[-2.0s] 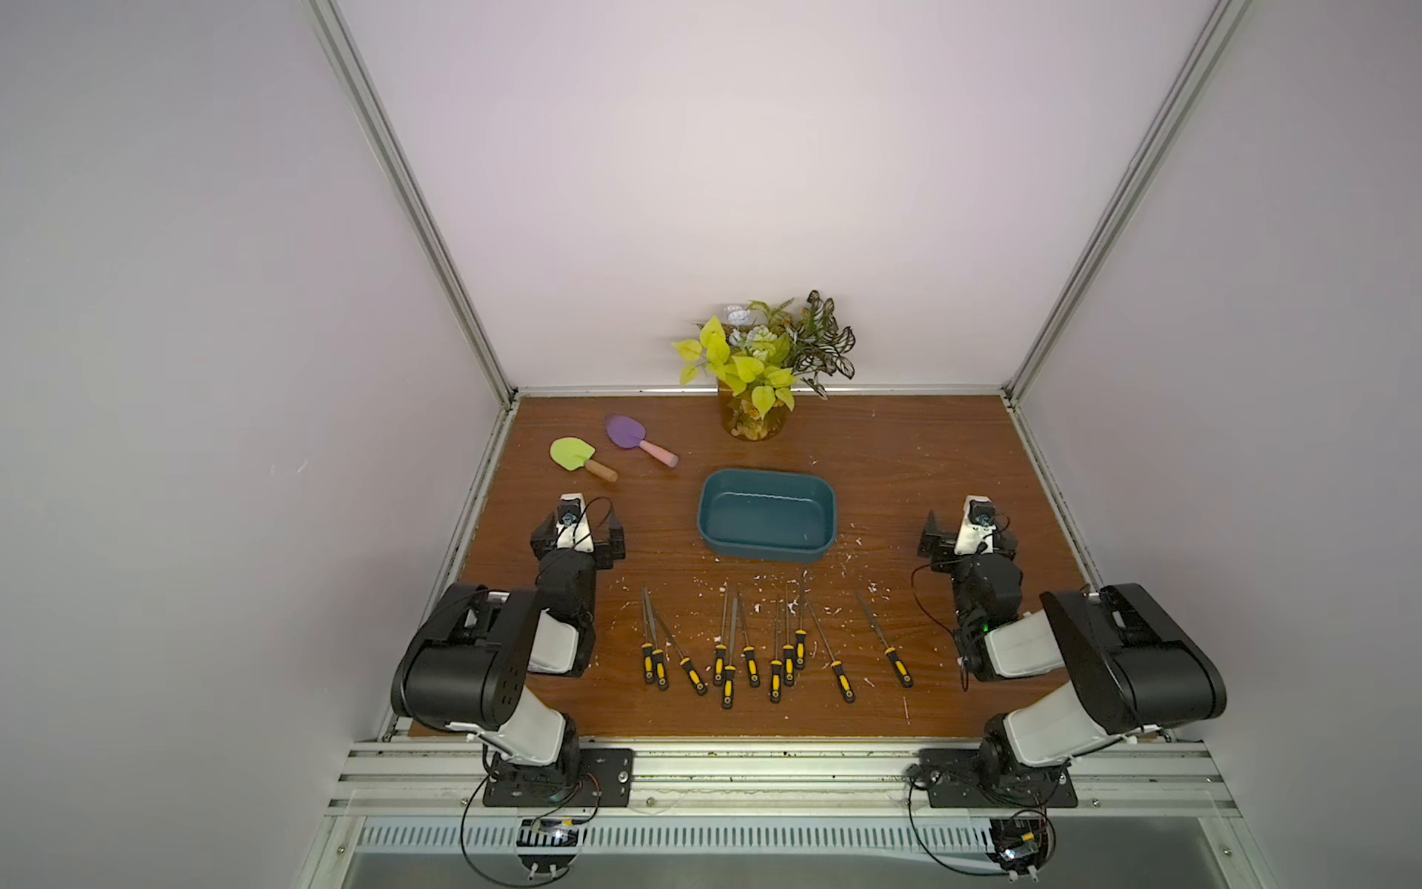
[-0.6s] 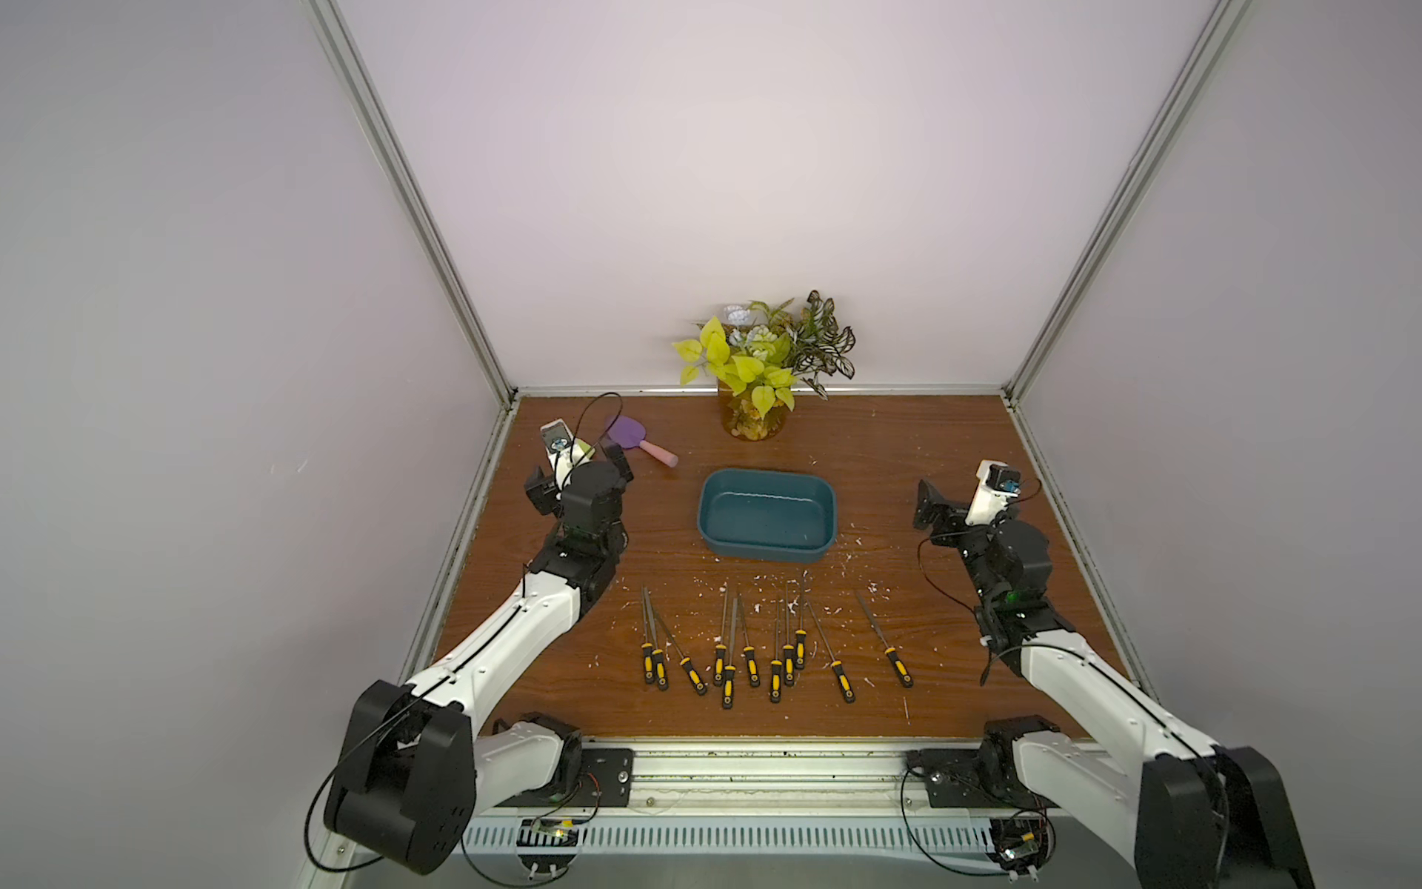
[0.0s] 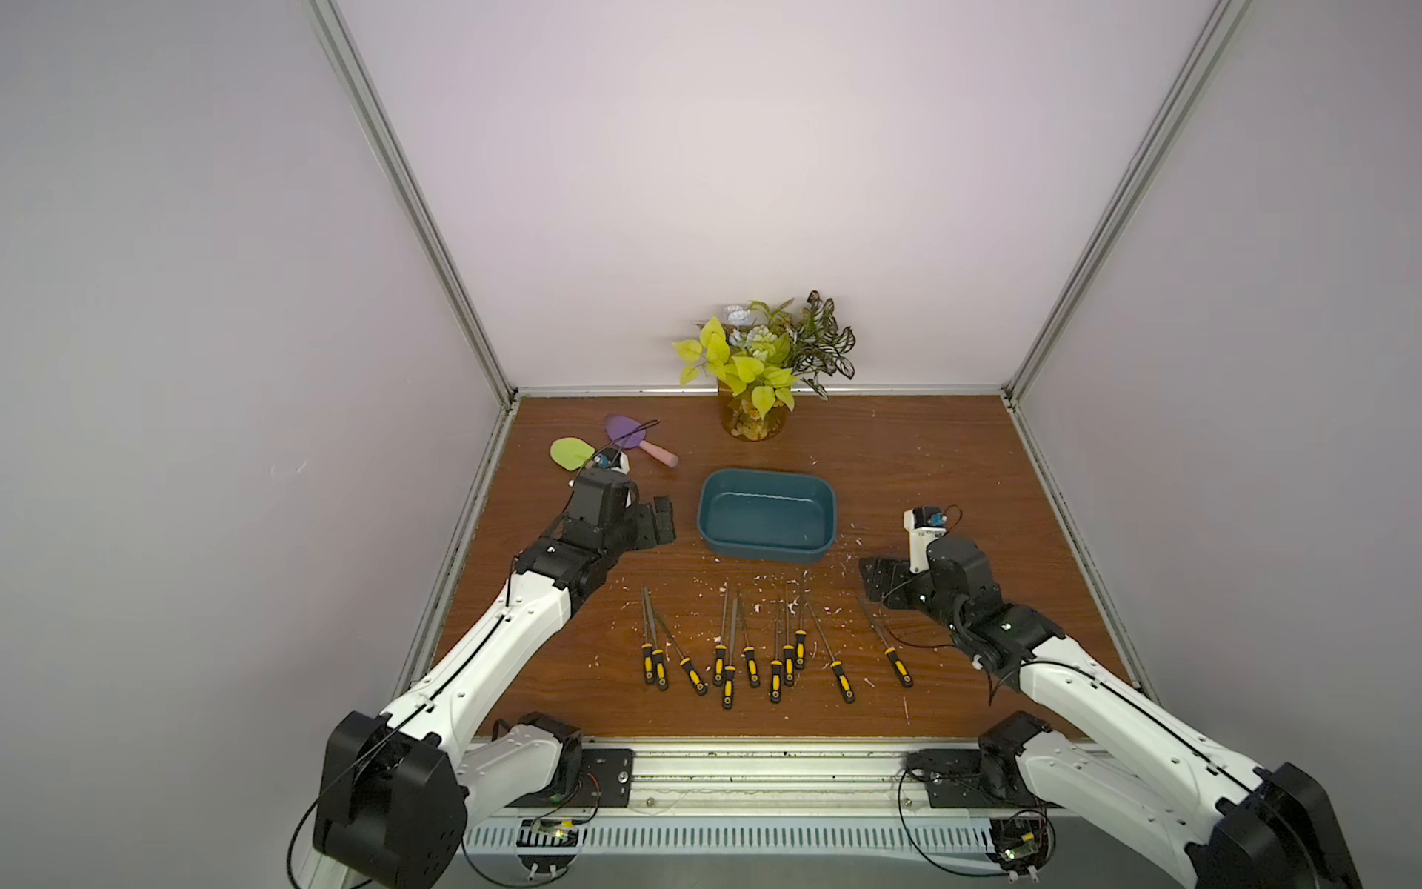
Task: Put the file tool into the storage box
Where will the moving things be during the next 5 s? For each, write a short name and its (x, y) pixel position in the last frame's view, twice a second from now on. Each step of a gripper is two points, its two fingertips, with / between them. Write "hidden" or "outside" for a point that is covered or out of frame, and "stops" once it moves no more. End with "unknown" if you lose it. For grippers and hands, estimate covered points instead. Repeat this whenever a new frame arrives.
file with yellow-black handle: (886, 642) (886, 642) (886, 642) (886, 642) (886, 642) (886, 642) (877, 610) (860, 549) (818, 504) (780, 496) (776, 506)
robot's left gripper: (621, 516)/(673, 509) (620, 536)/(672, 529) (629, 538)/(679, 532) (632, 538)/(681, 532) (636, 535)/(684, 531) (635, 535)/(683, 530) (633, 521)/(682, 517) (665, 450)/(710, 451) (661, 469)/(705, 473) (648, 463)/(694, 466) (642, 465)/(690, 466)
robot's right gripper: (862, 560)/(904, 563) (865, 596)/(900, 597) (867, 625)/(899, 626) (870, 642)/(902, 644) (871, 660)/(900, 661) (881, 659)/(888, 660) (878, 634)/(885, 635) (863, 564)/(870, 562) (825, 515)/(830, 511) (795, 499)/(798, 494) (802, 509)/(805, 504)

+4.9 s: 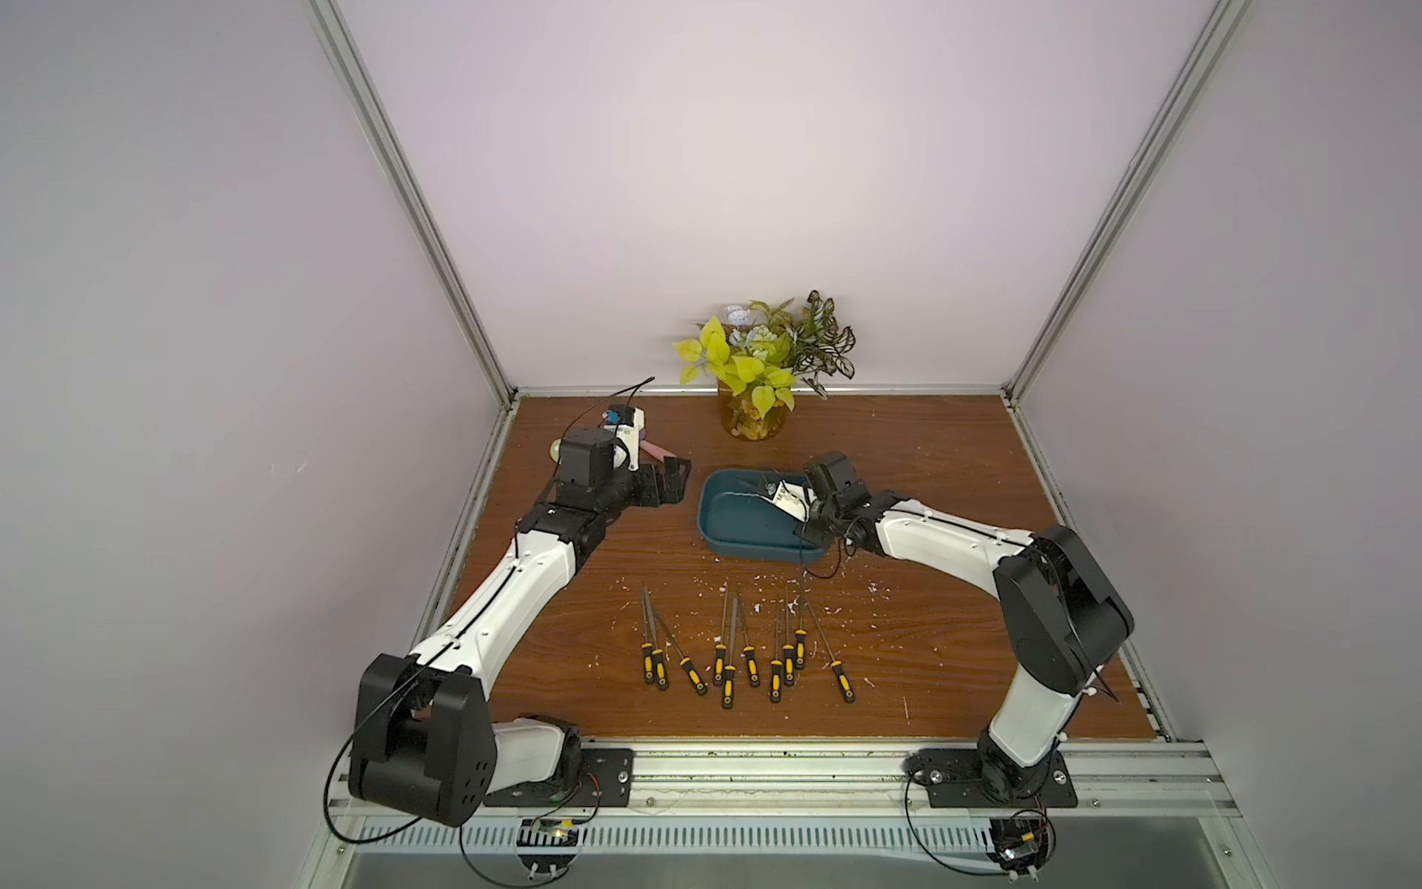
file with yellow-black handle: (833, 662) (833, 662) (833, 662) (833, 662) (833, 662) (833, 662) (835, 661) (841, 657) (851, 631) (831, 573) (799, 522)
robot's left gripper: (645, 465)/(692, 467) (642, 468)/(690, 468) (643, 469)/(690, 470) (659, 503)/(707, 505) (640, 542)/(690, 540) (625, 547)/(677, 545) (620, 548)/(673, 546) (619, 547)/(672, 545) (623, 546)/(675, 544) (641, 546)/(690, 545) (668, 465)/(714, 463)
robot's right gripper: (800, 510)/(803, 504) (800, 510)/(808, 493) (800, 480)/(822, 459) (826, 547)/(852, 537) (831, 619)/(855, 612) (829, 677)/(851, 668) (833, 683)/(856, 674) (847, 672)/(853, 670) (857, 655)/(863, 653) (846, 587)/(852, 584) (814, 537)/(819, 532)

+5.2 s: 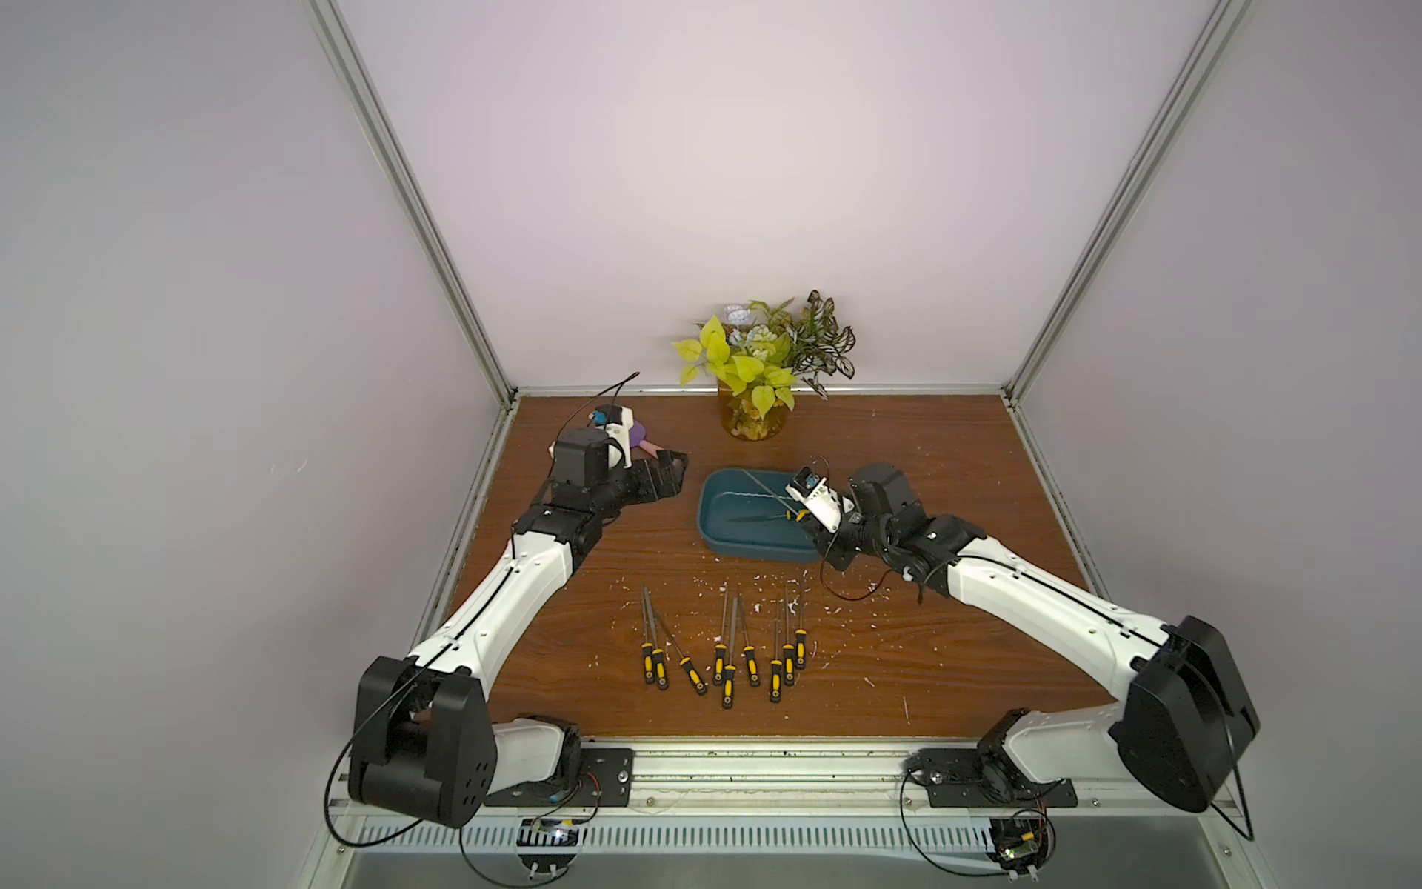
file with yellow-black handle: (789, 505) (778, 505) (771, 516) (771, 527) stops
robot's left gripper: (647, 469)/(692, 462) (653, 479)/(695, 470) (657, 479)/(698, 471) (665, 480)/(706, 474) (668, 483)/(710, 478) (670, 501)/(715, 498) (667, 543)/(713, 542) stops
robot's right gripper: (806, 524)/(810, 519) (797, 511)/(800, 505) (797, 521)/(800, 515) (790, 510)/(798, 493) (794, 493)/(809, 472) (819, 518)/(840, 510) (804, 617)/(827, 612) (810, 644)/(835, 641) (796, 641)/(821, 636) (805, 639)/(831, 634) (816, 641)/(841, 633)

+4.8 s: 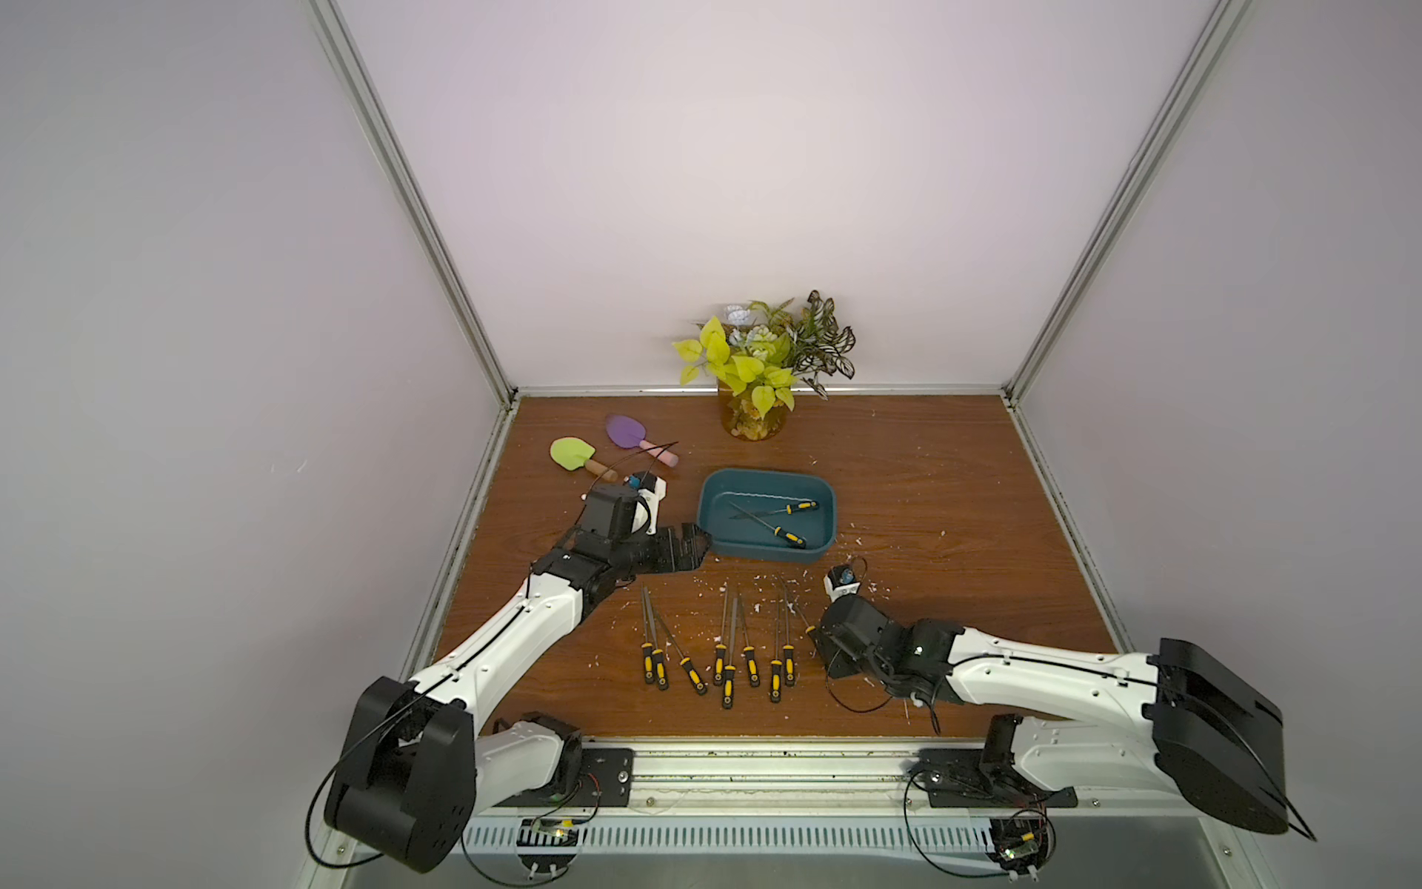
file with yellow-black handle: (809, 625) (807, 629) (802, 625) (813, 614) (790, 546) (775, 515) (771, 518) (776, 524) stops
robot's left gripper: (672, 545)/(715, 542) (674, 546)/(717, 543) (673, 546)/(716, 544) (668, 544)/(714, 544) (679, 481)/(728, 483) (667, 471)/(713, 469) (675, 484)/(719, 482) (675, 485)/(720, 483) (676, 488)/(720, 486) (682, 538)/(728, 536) (699, 585)/(748, 584)
robot's right gripper: (818, 639)/(844, 633) (811, 648)/(834, 638) (813, 643)/(821, 639) (821, 633)/(827, 628) (803, 589)/(809, 584) (793, 524)/(798, 518) (789, 529)/(792, 522) (790, 532)/(798, 516) (795, 485)/(814, 472) (817, 580)/(839, 575) (797, 648)/(822, 642)

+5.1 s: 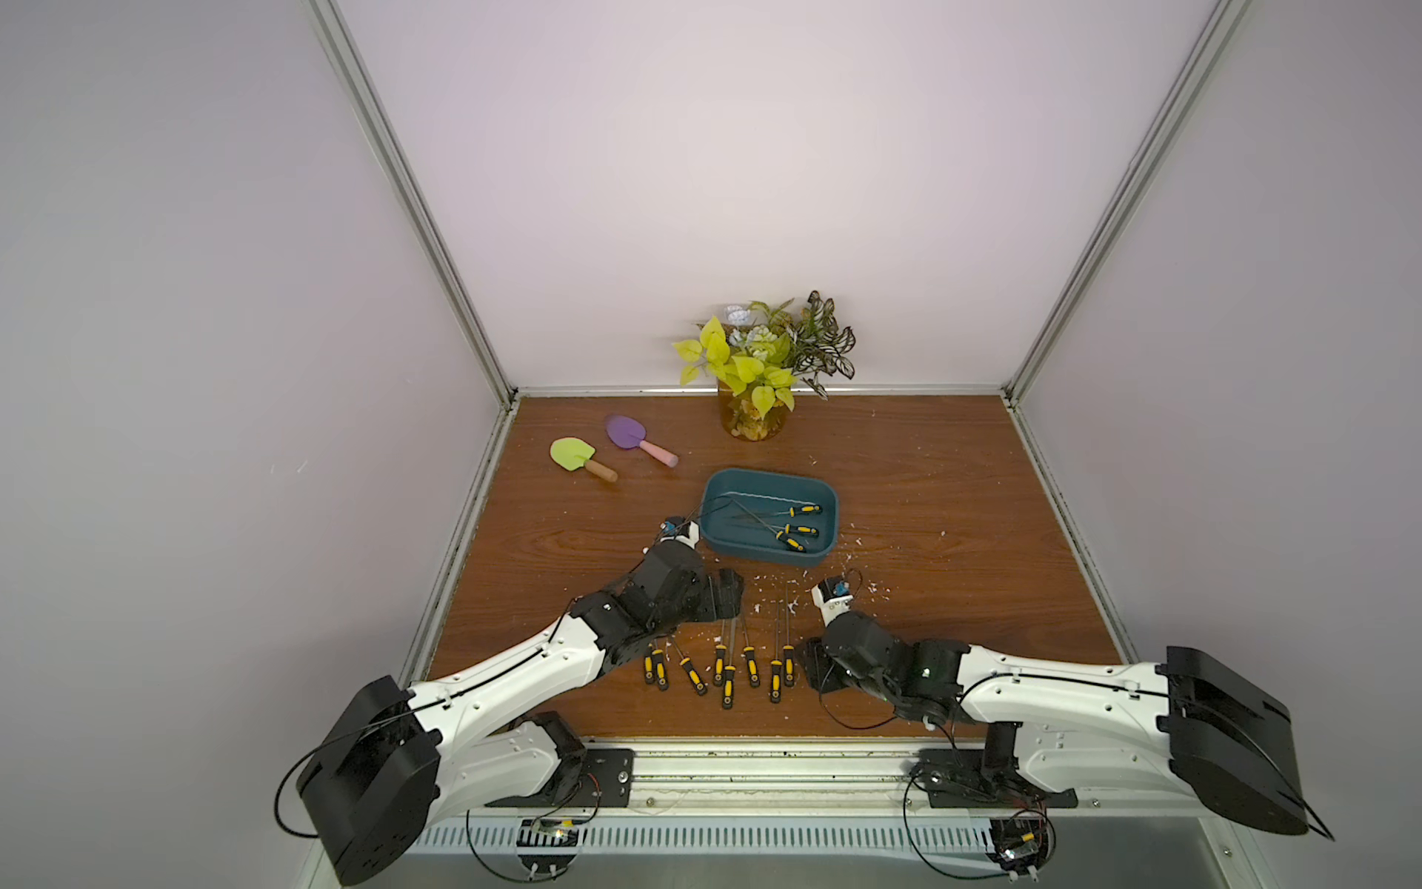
file with yellow-black handle: (789, 640) (789, 640) (789, 640) (794, 642) (794, 644) (793, 645) (799, 630) (791, 575) (789, 521) (793, 503) (781, 498)
robot's left gripper: (698, 587)/(747, 584) (691, 590)/(739, 584) (691, 588)/(740, 583) (693, 589)/(741, 584) (693, 589)/(742, 584) (690, 585)/(739, 580) (687, 570)/(738, 567) (681, 528)/(734, 528) (695, 487)/(746, 488) (696, 484)/(743, 486) (682, 490)/(727, 490)
robot's right gripper: (795, 651)/(820, 646) (777, 654)/(803, 647) (791, 653)/(818, 647) (804, 655)/(831, 644) (798, 669)/(822, 656) (799, 662)/(809, 657) (809, 651)/(816, 646) (806, 602)/(812, 596) (803, 543)/(809, 537) (810, 523)/(815, 517) (794, 505)/(798, 499)

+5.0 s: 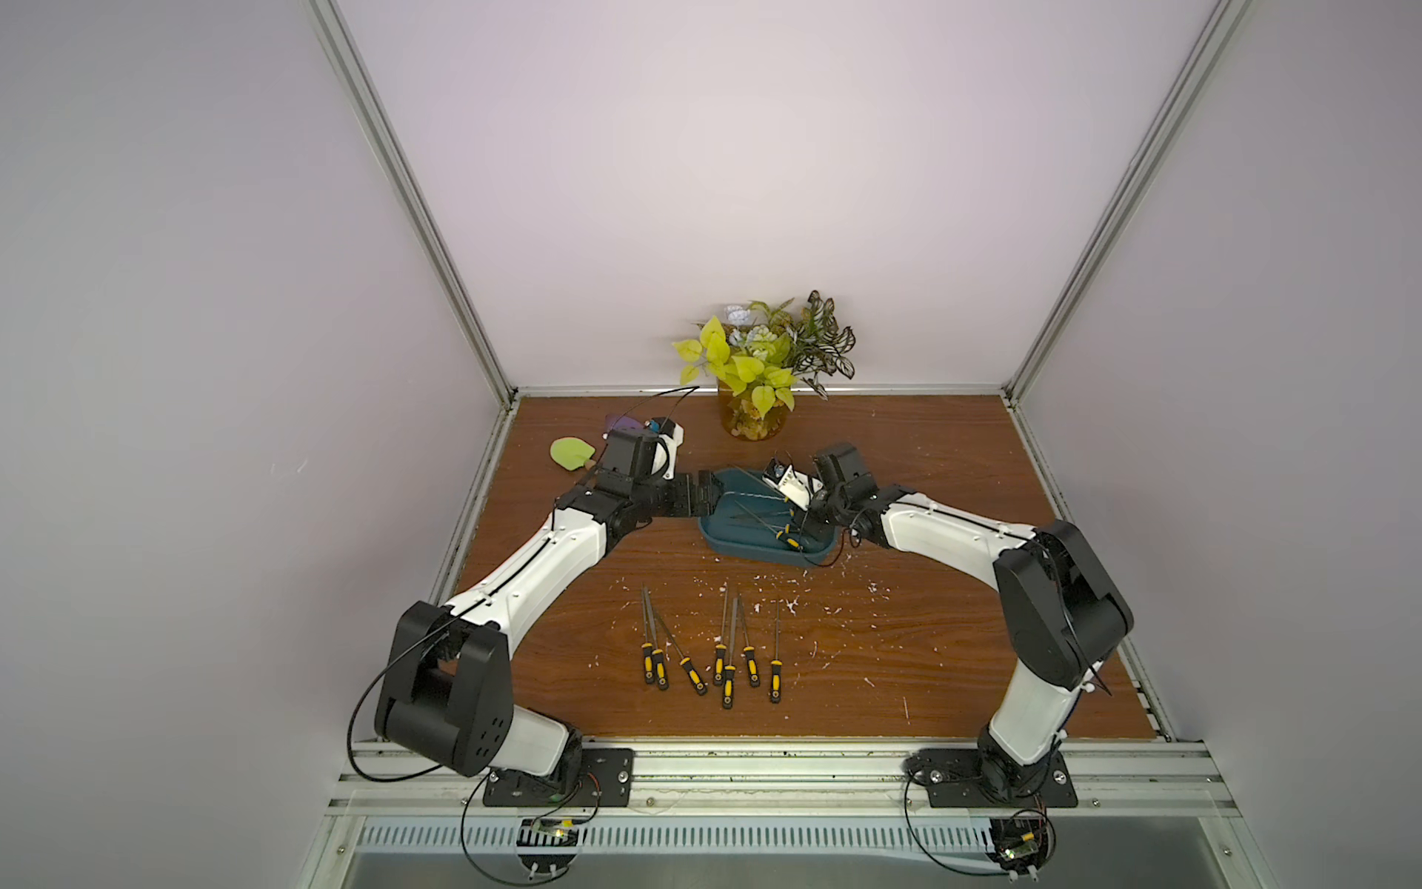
file with yellow-black handle: (775, 658) (775, 658) (775, 658) (775, 658) (775, 658) (775, 658) (775, 658) (775, 656) (776, 634) (789, 569) (773, 505)
robot's right gripper: (794, 504)/(798, 498) (798, 510)/(804, 499) (796, 504)/(808, 486) (803, 501)/(824, 491) (792, 632)/(814, 625) (774, 680)/(798, 672) (767, 676)/(790, 668) (773, 675)/(789, 669) (790, 662)/(796, 658) (797, 584)/(803, 579) (788, 512)/(793, 507)

